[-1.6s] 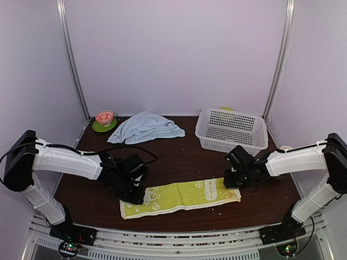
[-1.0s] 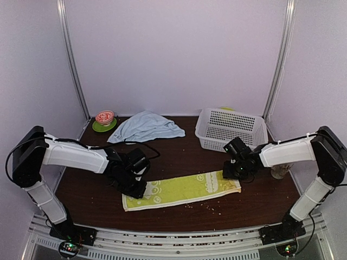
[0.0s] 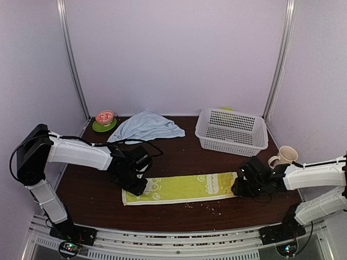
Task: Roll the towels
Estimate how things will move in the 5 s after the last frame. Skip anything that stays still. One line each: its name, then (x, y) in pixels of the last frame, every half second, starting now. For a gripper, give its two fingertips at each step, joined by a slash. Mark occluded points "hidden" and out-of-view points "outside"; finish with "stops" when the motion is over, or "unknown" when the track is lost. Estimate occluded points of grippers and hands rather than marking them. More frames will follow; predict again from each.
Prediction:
green patterned towel: (180, 189) (180, 189) (180, 189) (180, 189) (181, 189) (186, 190) (189, 188) (183, 189) (177, 189) (172, 189) (166, 190)
robot's left gripper: (137, 191)/(141, 193) (131, 176)/(145, 180) (131, 177)/(145, 180) (131, 178)/(145, 180) (130, 178)/(143, 181) (129, 178)/(143, 181) (131, 180)/(144, 183) (134, 187)/(147, 189) (127, 182)/(141, 183) (117, 186)/(131, 188) (114, 188)/(127, 189)
robot's right gripper: (232, 189)/(240, 190) (232, 169)/(245, 172) (236, 186)/(246, 190) (234, 188)/(241, 190) (237, 190)/(237, 190) (244, 180)/(244, 180) (242, 170)/(242, 170) (223, 169)/(223, 169) (200, 168)/(200, 168) (180, 167)/(180, 167) (165, 167)/(165, 167)

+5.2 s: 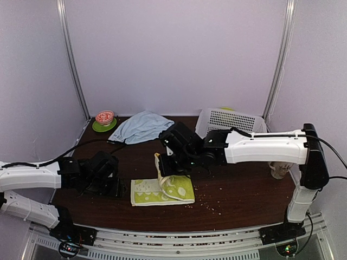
robot's left gripper: (113, 188)/(126, 189) (111, 190)/(124, 191) (110, 191)/(124, 192) (132, 183)/(142, 184) (135, 186)/(138, 187) (128, 185)/(135, 186) (141, 188)/(147, 189) (138, 199)/(141, 199) (139, 178)/(150, 180) (133, 180)/(142, 182) (129, 185)/(137, 187)
robot's right gripper: (161, 168)/(161, 168) (154, 174)/(154, 174) (141, 177)/(154, 175) (180, 189)/(187, 188) (180, 204)/(184, 203) (177, 184)/(184, 182) (179, 180)/(183, 180) (183, 178)/(188, 178) (185, 188)/(193, 188) (185, 190)/(195, 194) (187, 192)/(189, 193)

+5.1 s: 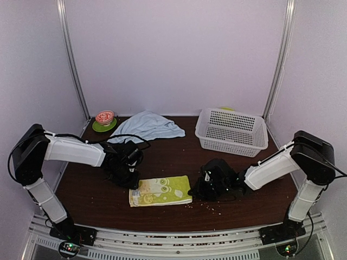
green patterned towel: (160, 191) (184, 193) (198, 194) (198, 194) (198, 194) (198, 194) (199, 195) (200, 195) (198, 195) (195, 195) (193, 195)
robot's left gripper: (130, 186)/(138, 188) (136, 187)/(148, 189) (158, 173)/(170, 176) (166, 181)/(176, 185) (160, 190)/(169, 194) (173, 178)/(181, 181) (170, 192)/(174, 194) stops
robot's right gripper: (190, 193)/(190, 193) (220, 190)/(220, 190) (225, 188)/(233, 188) (229, 187)/(239, 189) (223, 187)/(230, 190) (224, 188)/(231, 191) (225, 192)/(228, 193) (228, 190)/(228, 190) (218, 190)/(218, 190) (210, 195)/(210, 195) (204, 198)/(204, 198)

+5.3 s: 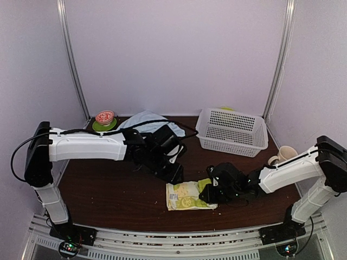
green patterned towel: (192, 195) (191, 195) (191, 195) (190, 194) (189, 194) (188, 194) (188, 193) (189, 194) (191, 194) (204, 190) (203, 190)
robot's left gripper: (175, 179)/(183, 182) (197, 179)/(200, 180) (203, 180)/(204, 180) (199, 185)/(199, 185) (199, 185)/(199, 185) (199, 185)/(199, 185) (199, 185)/(199, 185) (198, 185)/(198, 185) (188, 183)/(190, 184) (184, 182)/(186, 183) (185, 186)/(185, 186)
robot's right gripper: (199, 197)/(203, 197) (198, 198)/(203, 198) (196, 197)/(201, 197) (196, 198)/(204, 198) (207, 198)/(209, 198) (200, 205)/(204, 204) (209, 190)/(219, 193) (204, 194)/(209, 196) (211, 193)/(212, 193) (222, 186)/(222, 186) (219, 185)/(220, 185)

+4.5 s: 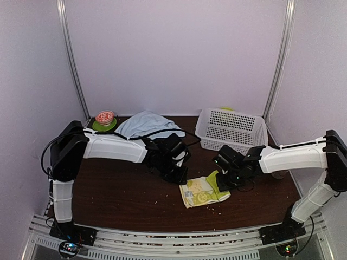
green patterned towel: (205, 190) (203, 190) (202, 191) (200, 191) stops
robot's left gripper: (184, 183)/(186, 183) (185, 186)/(185, 186) (185, 186)/(186, 186) (184, 186)/(185, 186) (180, 185)/(180, 185) (194, 170)/(194, 170) (201, 176)/(202, 176) (203, 179)/(203, 179) (199, 181)/(199, 181) stops
robot's right gripper: (222, 186)/(222, 186) (219, 185)/(220, 185) (212, 187)/(213, 186) (203, 189)/(206, 188) (196, 194)/(204, 193) (192, 194)/(203, 193) (192, 195)/(203, 193) (193, 195)/(206, 193) (204, 192)/(216, 189) (209, 195)/(210, 195) (204, 200)/(212, 198)

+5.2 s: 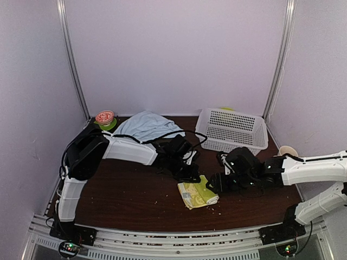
robot's left gripper: (199, 181)/(199, 181) (198, 181)/(198, 181) (198, 182)/(198, 182) (189, 182)/(190, 182) (183, 182)/(185, 182) (185, 183)/(186, 183) (186, 186)/(186, 186) (187, 185)/(187, 185) (187, 185)/(187, 185) (183, 181)/(183, 181) (190, 173)/(191, 173)
robot's right gripper: (207, 186)/(218, 185) (210, 188)/(219, 192) (204, 192)/(207, 193) (209, 186)/(210, 186) (209, 187)/(210, 187) (207, 187)/(208, 187) (203, 190)/(205, 190) (195, 192)/(201, 189) (188, 195)/(195, 193) (184, 197)/(194, 193) (182, 198)/(193, 194)

